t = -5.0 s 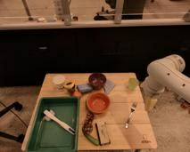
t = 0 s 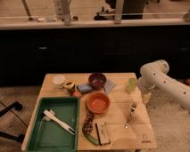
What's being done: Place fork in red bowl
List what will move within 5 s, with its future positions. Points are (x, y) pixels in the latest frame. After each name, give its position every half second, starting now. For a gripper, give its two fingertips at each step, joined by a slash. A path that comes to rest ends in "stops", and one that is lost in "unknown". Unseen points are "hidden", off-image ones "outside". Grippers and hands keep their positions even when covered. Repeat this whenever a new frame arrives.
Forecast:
robot's right gripper: (144, 103)/(133, 86) (143, 102)/(133, 86) (143, 103)/(132, 87) (143, 107)/(129, 93) (142, 110)/(127, 97) (143, 113)/(127, 101) (145, 117)/(127, 106) (144, 121)/(125, 112) (143, 122)/(124, 113) (142, 120)/(123, 112) (141, 119)/(123, 111)

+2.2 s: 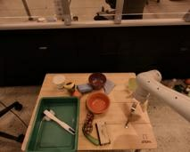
robot's right gripper: (142, 111)/(127, 98) (144, 114)/(127, 103) (145, 119)/(126, 109) (143, 122)/(124, 113) (142, 121)/(123, 113) (142, 120)/(123, 111) (142, 119)/(123, 110) (142, 117)/(123, 108) (142, 116)/(124, 107) (142, 115)/(125, 105) (142, 114)/(125, 104)

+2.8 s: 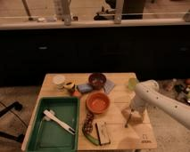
robot's right gripper: (141, 119)/(123, 111) (142, 118)/(123, 109) (142, 116)/(124, 107) (142, 115)/(125, 106) (142, 114)/(125, 104) (141, 113)/(124, 103) stops

